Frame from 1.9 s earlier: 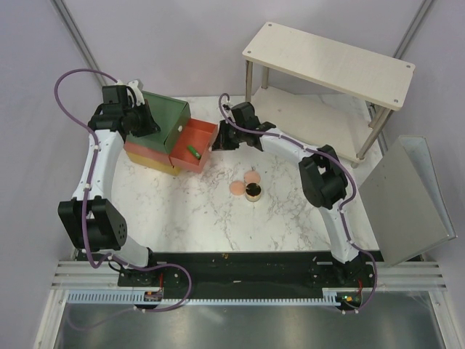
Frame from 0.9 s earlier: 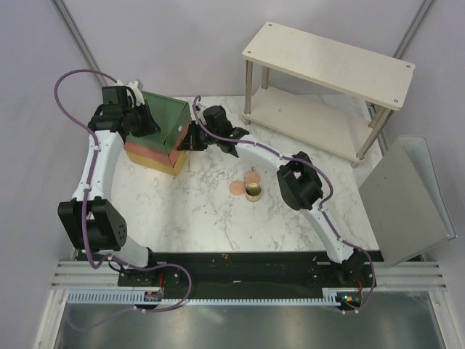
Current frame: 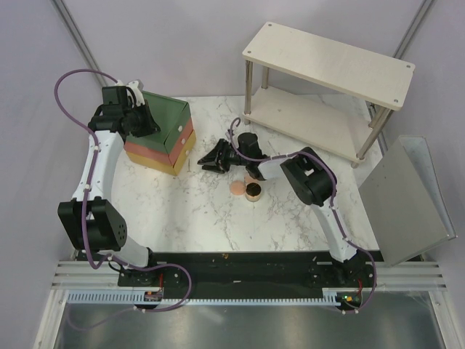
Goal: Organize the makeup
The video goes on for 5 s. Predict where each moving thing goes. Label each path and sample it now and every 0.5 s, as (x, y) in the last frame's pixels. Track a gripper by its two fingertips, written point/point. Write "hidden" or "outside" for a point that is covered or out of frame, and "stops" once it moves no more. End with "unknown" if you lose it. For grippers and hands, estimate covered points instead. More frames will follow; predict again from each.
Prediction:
yellow drawer: (160, 146) (160, 146) (160, 146) (160, 146) (160, 146) (166, 147) (175, 150) (179, 151) stops
robot's right gripper: (198, 164)/(202, 168) (193, 160)/(195, 166) (189, 155)/(191, 161) (187, 152)/(188, 157) (186, 153)/(187, 155) (189, 154)/(190, 156) (206, 157)/(207, 159) (219, 160)/(224, 165) (239, 154)/(254, 152) (246, 201)/(259, 193) (248, 201)/(263, 193)

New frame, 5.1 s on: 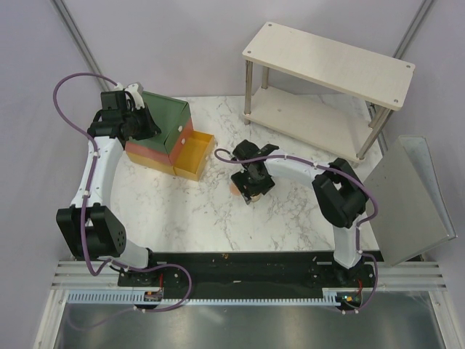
gold-lidded cosmetic jar: (253, 192) (251, 191) (247, 186) (232, 161) hidden (193, 157) (190, 160) (192, 159) (194, 159) stops
robot's right gripper: (247, 203)/(262, 194) (245, 200)/(257, 193) (244, 199)/(256, 192) (221, 163)/(233, 156) (202, 160)/(214, 154) (185, 165)/(196, 159) (185, 166)/(196, 159) (185, 163)/(198, 155) (191, 162)/(206, 154) (235, 158)/(249, 153) (244, 173)/(253, 170)

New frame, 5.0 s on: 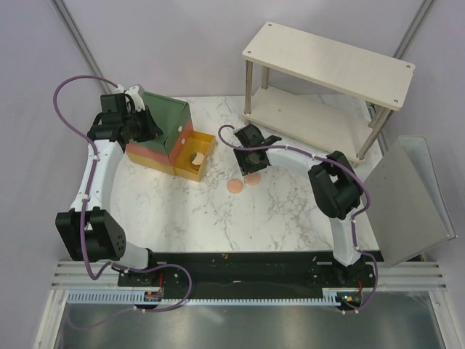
round peach makeup puff: (252, 177) (252, 177) (239, 166) (203, 140) (194, 156) stops
round peach makeup puff: (235, 186) (235, 186) (235, 186) (235, 186) (235, 186) (235, 186) (235, 186) (233, 183) (226, 170) (207, 144) (193, 145)
robot's right gripper: (244, 173)/(253, 170) (249, 176)/(249, 176) (236, 161)/(236, 161) (198, 135)/(198, 135) (187, 143)/(200, 140) (209, 157)/(222, 152) (234, 190)/(245, 185) (235, 187)/(235, 186) (230, 178)/(230, 178) (206, 143)/(206, 143) (192, 145)/(206, 142)

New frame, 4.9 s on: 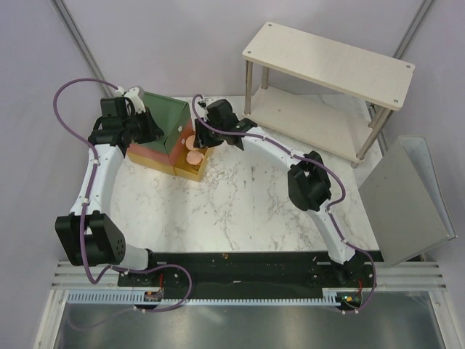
yellow drawer: (182, 152) (182, 152) (182, 152) (180, 152) (174, 150) (163, 147) stops
robot's left gripper: (162, 133)/(163, 132) (162, 133)/(163, 132) (162, 133)/(163, 132) (162, 133)/(163, 132) (161, 133)/(163, 133) (161, 133)/(163, 133) (161, 133)/(163, 133) (157, 133)/(159, 133) (167, 120)/(187, 121) (212, 142)/(228, 148) (219, 154)/(235, 158)
robot's right gripper: (195, 145)/(203, 143) (204, 146)/(210, 145) (213, 159)/(213, 159) (211, 166)/(211, 166) (202, 160)/(202, 160) (190, 156)/(190, 156) (186, 153)/(186, 153) (203, 152)/(203, 152) (239, 148)/(249, 147) (283, 165)/(304, 165) (298, 174)/(319, 177)

